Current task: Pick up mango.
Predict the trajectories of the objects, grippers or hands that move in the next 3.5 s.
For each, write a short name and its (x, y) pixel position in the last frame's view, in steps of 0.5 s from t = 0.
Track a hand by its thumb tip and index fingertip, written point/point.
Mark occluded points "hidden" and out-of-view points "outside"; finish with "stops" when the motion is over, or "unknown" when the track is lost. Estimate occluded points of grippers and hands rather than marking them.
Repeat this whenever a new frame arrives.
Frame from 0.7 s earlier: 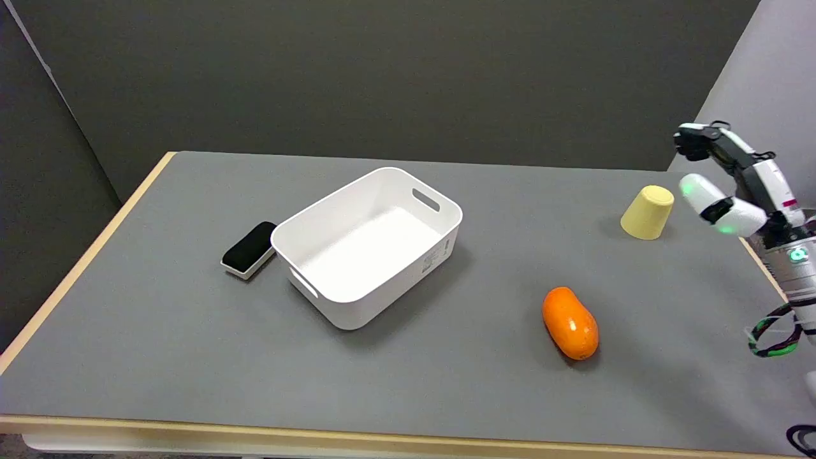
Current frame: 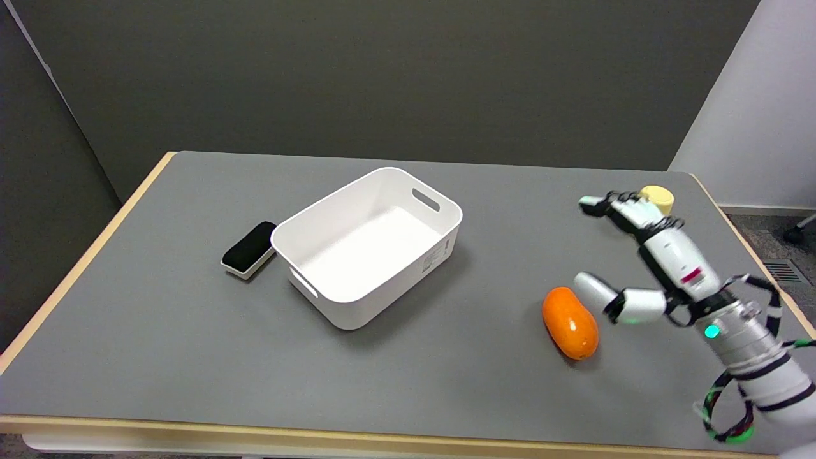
robot hand: (578, 278)/(581, 203) (562, 297)/(570, 221) (547, 308)/(566, 234) (549, 312)/(578, 244) (555, 317)/(593, 256) (553, 325)/(594, 269) (550, 327)/(586, 280) (551, 325)/(581, 289)

